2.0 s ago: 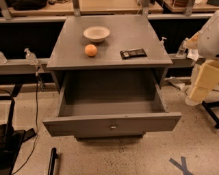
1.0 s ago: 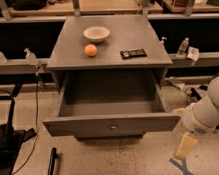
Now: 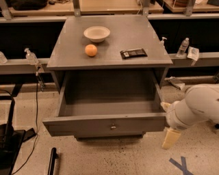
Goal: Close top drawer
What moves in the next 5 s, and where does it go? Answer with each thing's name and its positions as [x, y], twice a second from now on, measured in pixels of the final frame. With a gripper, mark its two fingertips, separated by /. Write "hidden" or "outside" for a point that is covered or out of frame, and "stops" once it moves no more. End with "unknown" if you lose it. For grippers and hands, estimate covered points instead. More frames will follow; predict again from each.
grey top drawer: [111, 102] [111, 102] [111, 101] [111, 99] [111, 98] [111, 96] [111, 89] stops
robot gripper with yellow fingers: [162, 104]/[165, 147] [148, 97]/[152, 138] [142, 93]/[146, 133] [138, 91]/[142, 130] [135, 89]/[139, 126] [134, 87]/[138, 123] [133, 81]/[137, 115] [134, 84]/[136, 111] [134, 86]/[136, 107] [135, 92]/[135, 105] [137, 101]/[137, 103]

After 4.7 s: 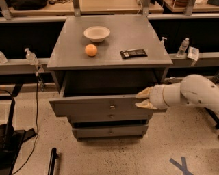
grey top drawer: [111, 89] [111, 89] [111, 89] [110, 87] [110, 85] [110, 84] [110, 82] [110, 79] [109, 77] stops
robot gripper with yellow fingers: [136, 96]/[136, 104] [137, 103]/[137, 105] [137, 108]/[137, 110] [135, 108]/[135, 110] [133, 108]/[133, 110] [133, 104]/[133, 106] [132, 102]/[132, 104] [133, 97]/[133, 99] [134, 94]/[134, 96] stops

